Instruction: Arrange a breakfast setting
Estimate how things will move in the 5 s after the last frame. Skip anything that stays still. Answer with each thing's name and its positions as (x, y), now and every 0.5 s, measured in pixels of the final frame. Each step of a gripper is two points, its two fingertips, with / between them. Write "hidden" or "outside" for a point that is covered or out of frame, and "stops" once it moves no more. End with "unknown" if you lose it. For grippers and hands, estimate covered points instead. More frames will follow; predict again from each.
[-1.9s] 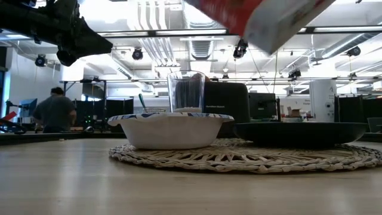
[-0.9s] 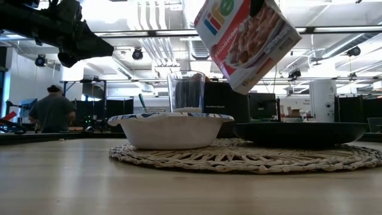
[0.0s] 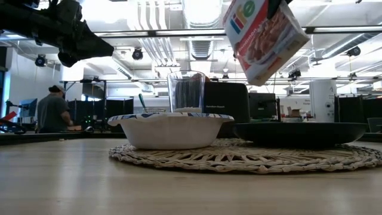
Life cereal box: (264, 33) (284, 64) (286, 79) (300, 86) (308, 89) (308, 88) stops
robot's right gripper: (270, 19)/(271, 20) (287, 50)/(289, 50) (286, 72)/(288, 71) (302, 84)/(304, 83) (309, 90)/(312, 90) (309, 94)/(315, 93) (314, 103)/(325, 100) (324, 109)/(338, 106) (342, 110)/(357, 107) (353, 106)/(369, 106) (353, 101)/(367, 104)

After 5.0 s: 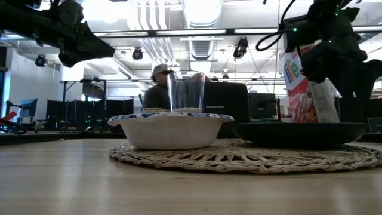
robot's left gripper: (113, 55)/(114, 52) (113, 55)/(114, 51) (113, 55)/(114, 52) (113, 55)/(114, 52) (120, 47)/(120, 45) (129, 30)/(130, 27) (149, 44)/(151, 43) (182, 63)/(184, 63) (196, 75)/(199, 76) (198, 81)/(200, 82) (199, 75)/(200, 75)
robot's right gripper: (353, 101)/(367, 104) (348, 87)/(362, 94) (262, 37)/(265, 55) (263, 39)/(262, 57) (247, 19)/(242, 37) (244, 6)/(237, 21) (251, 19)/(250, 27) (267, 30)/(266, 38) (274, 36)/(272, 43) stops

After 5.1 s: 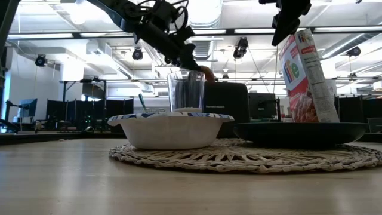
brown bagel: (199, 81) (207, 51) (216, 25) (229, 6) (232, 4) (232, 4) (237, 9) (258, 39) (279, 69) (285, 86) (288, 100)
robot's left gripper: (200, 72)/(201, 72) (198, 43)/(198, 43) (211, 15)/(211, 14) outside outside outside outside (216, 10)/outside outside outside outside
robot's right gripper: (276, 38)/(274, 45) (273, 37)/(271, 44) (259, 22)/(256, 33) (245, 12)/(242, 22) outside/(233, 9) (235, 4)/(235, 5) (240, 10)/(240, 11) (267, 35)/(266, 36) (286, 71)/(286, 72) (294, 85)/(293, 87) (294, 87)/(294, 89)

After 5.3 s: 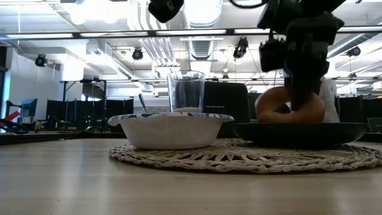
robot's right gripper: (294, 108)/(294, 109) (293, 109)/(293, 116) (308, 85)/(308, 91) (366, 58)/(372, 66) outside outside outside outside outside outside outside

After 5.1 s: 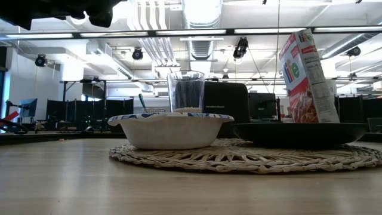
red apple: hidden (337, 29) (279, 39) (260, 45) (255, 61) (252, 79) (238, 93) (235, 105) (235, 111) (232, 117) (228, 123)
robot's left gripper: outside outside outside outside outside outside outside (127, 7)/(121, 1) outside outside outside
robot's right gripper: outside outside/(348, 26) (261, 36)/(272, 46) (255, 43)/(255, 40) (257, 68)/(244, 57) (258, 88)/(244, 81) (244, 98)/(229, 92) (240, 111)/(224, 105) (242, 120)/(225, 114) (242, 121)/(225, 115) (241, 128)/(224, 122)

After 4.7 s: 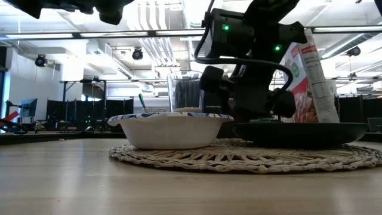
red apple: (230, 120) (226, 125) (226, 125) (229, 120) (231, 112) (231, 109) hidden hidden hidden hidden hidden
robot's left gripper: outside outside outside (133, 0)/outside (133, 0)/outside (133, 0)/outside (133, 1)/outside (133, 3)/outside (144, 14)/(143, 11) (141, 53)/(145, 51) (139, 77)/(144, 76)
robot's right gripper: (242, 121)/(225, 116) (238, 129)/(220, 121) (239, 130)/(219, 120) (239, 122)/(220, 110) (237, 120)/(221, 106) (235, 116)/(222, 101) (239, 120)/(220, 101) (238, 117)/(221, 97) (239, 87)/(231, 67) (249, 47)/(253, 36) (268, 51)/(272, 46)

